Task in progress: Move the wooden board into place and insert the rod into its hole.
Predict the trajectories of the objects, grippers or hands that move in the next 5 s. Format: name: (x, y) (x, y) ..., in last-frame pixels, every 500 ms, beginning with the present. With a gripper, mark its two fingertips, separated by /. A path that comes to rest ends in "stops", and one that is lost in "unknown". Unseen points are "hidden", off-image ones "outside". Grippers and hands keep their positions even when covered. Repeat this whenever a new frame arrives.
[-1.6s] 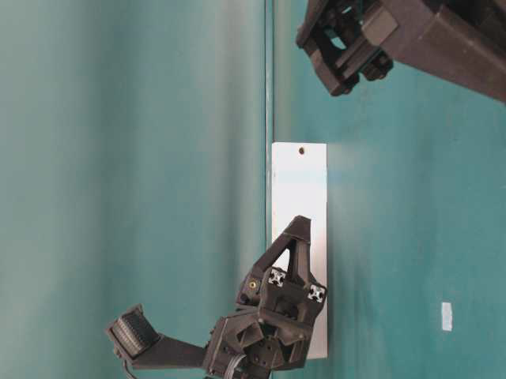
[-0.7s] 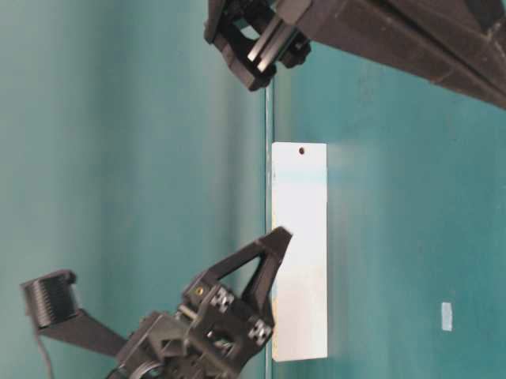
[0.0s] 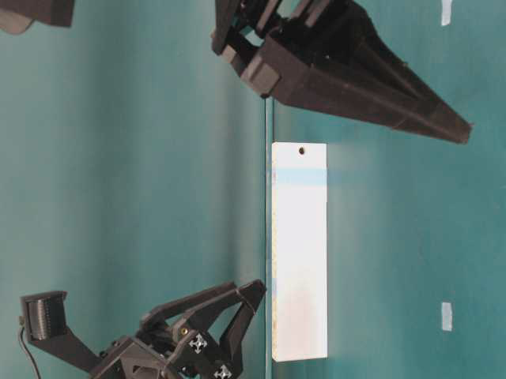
white wooden board with blue stripe: (300, 251) (300, 251) (300, 251) (298, 252) (288, 242) (274, 200) (288, 169) (320, 159) (369, 164) (389, 166) (398, 167)
left gripper: (262, 283)/(232, 284) (290, 278)/(258, 280) (317, 273)/(284, 276) (324, 269)/(301, 272) (312, 260)/(296, 263) (303, 221)/(287, 225) (324, 194)/(305, 200) (360, 188)/(339, 196) (409, 193)/(386, 199) (428, 192)/(404, 199) (439, 189)/(410, 196)
right gripper: (466, 140)/(470, 129) (468, 137)/(472, 126) (470, 135)/(474, 124) (473, 131)/(476, 120) (479, 121)/(482, 110) (484, 111)/(487, 100) (485, 107)/(488, 96) (485, 107)/(488, 96) (485, 107)/(488, 96) (485, 107)/(488, 96) (480, 115)/(475, 102)

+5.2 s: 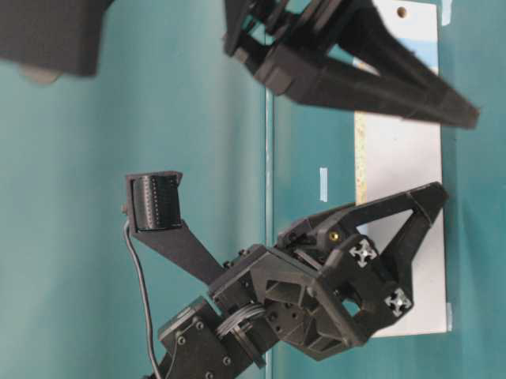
short wooden rod: hidden hidden hidden hidden hidden hidden hidden hidden hidden (444, 243) (361, 169)
right gripper: (476, 121)/(466, 107) (493, 197)/(488, 159) (504, 259)/(504, 204) (504, 273)/(504, 217) (504, 295)/(504, 250) (504, 299)/(504, 274) (504, 296)/(504, 280) (497, 294)/(496, 278) (476, 290)/(471, 272) (454, 286)/(447, 265) (355, 210)/(360, 189)

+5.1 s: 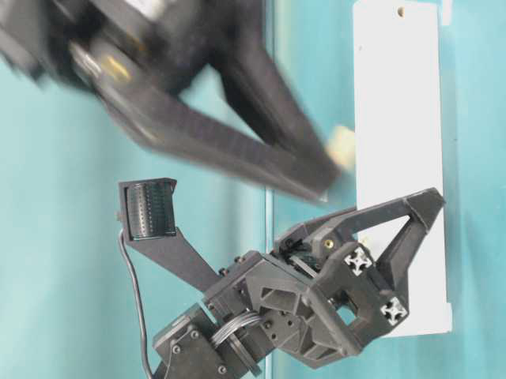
short wooden rod: (338, 152) (237, 76) (232, 55) (219, 39) (236, 28) (291, 29) (319, 46) (347, 64) (351, 60) (354, 57) (355, 54)
right gripper: (327, 192)/(338, 171) (215, 110)/(229, 94) (211, 81)/(225, 69) (197, 57)/(211, 49) (212, 42)/(227, 36) (268, 43)/(282, 37) (295, 62)/(310, 54) (323, 80)/(338, 72) (326, 77)/(343, 69) (330, 75)/(347, 67) (331, 66)/(348, 59)

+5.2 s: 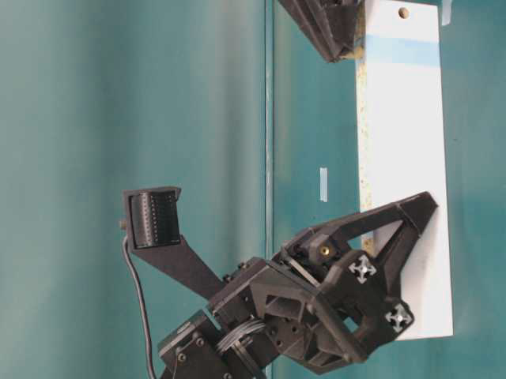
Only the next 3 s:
left gripper: (433, 197)/(414, 203) (433, 197)/(414, 203) (433, 197)/(414, 203) (433, 197)/(414, 203) (433, 197)/(414, 203) (434, 198)/(413, 204) (444, 209)/(408, 213)
right gripper: (331, 61)/(349, 54) (342, 59)/(360, 53) (346, 61)/(363, 54) (343, 65)/(362, 55) (335, 73)/(359, 55) (316, 50)/(345, 31) (302, 31)/(329, 9)

